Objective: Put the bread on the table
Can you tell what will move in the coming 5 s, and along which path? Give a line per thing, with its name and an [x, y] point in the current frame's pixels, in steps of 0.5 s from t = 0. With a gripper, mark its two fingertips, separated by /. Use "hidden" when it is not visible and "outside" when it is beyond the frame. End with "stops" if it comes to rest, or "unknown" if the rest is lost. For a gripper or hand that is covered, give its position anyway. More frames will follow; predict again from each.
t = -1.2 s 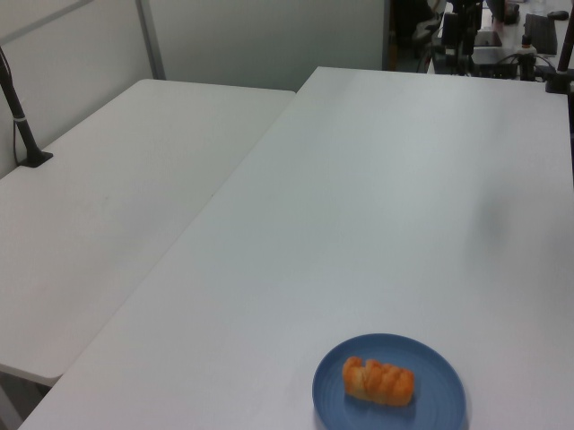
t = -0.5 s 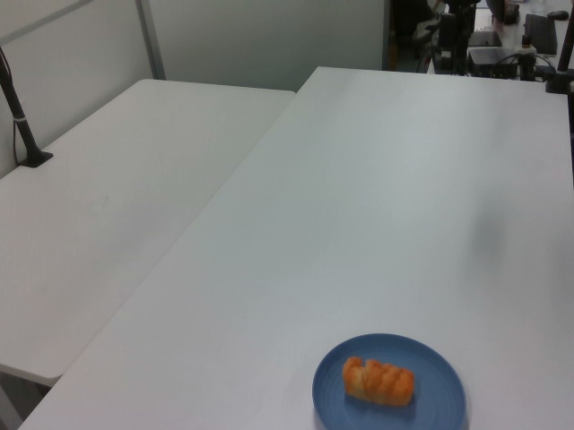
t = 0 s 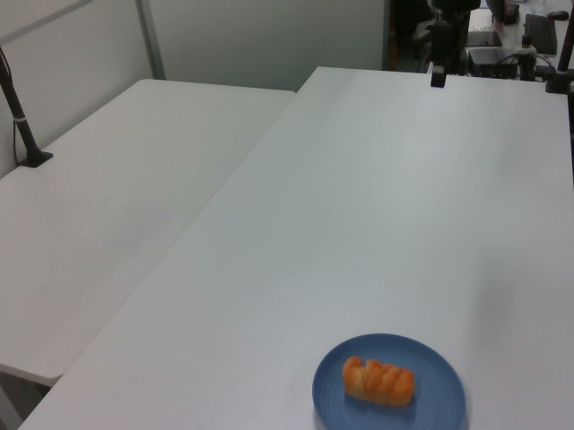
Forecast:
golden bread roll: [378, 382] [378, 382] [378, 382] [378, 382] [378, 382] [377, 385] [372, 368] [385, 292] [422, 180] [455, 110] [480, 114]
gripper: [449, 76]/[436, 90] [418, 159]/[397, 174] [379, 283]/[363, 311] [388, 327]/[376, 362] [385, 346]/[374, 384] [373, 366]/[361, 400] [366, 379]/[362, 390] [367, 291]/[365, 295] [417, 177]/[416, 180] [450, 98]/[449, 100] [475, 116]/[474, 118]

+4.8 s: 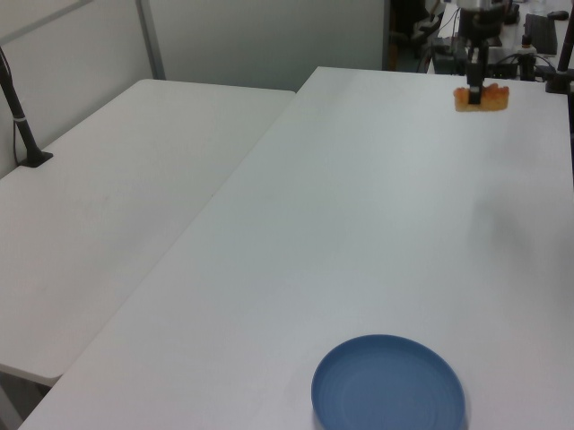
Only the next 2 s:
golden bread roll: [481, 99] [475, 137] [467, 170] [461, 194] [462, 194]
gripper: [475, 103]/[474, 105] [469, 144]/[468, 146] [461, 175]/[461, 177] [454, 195]/[453, 202] [457, 189]/[453, 209]

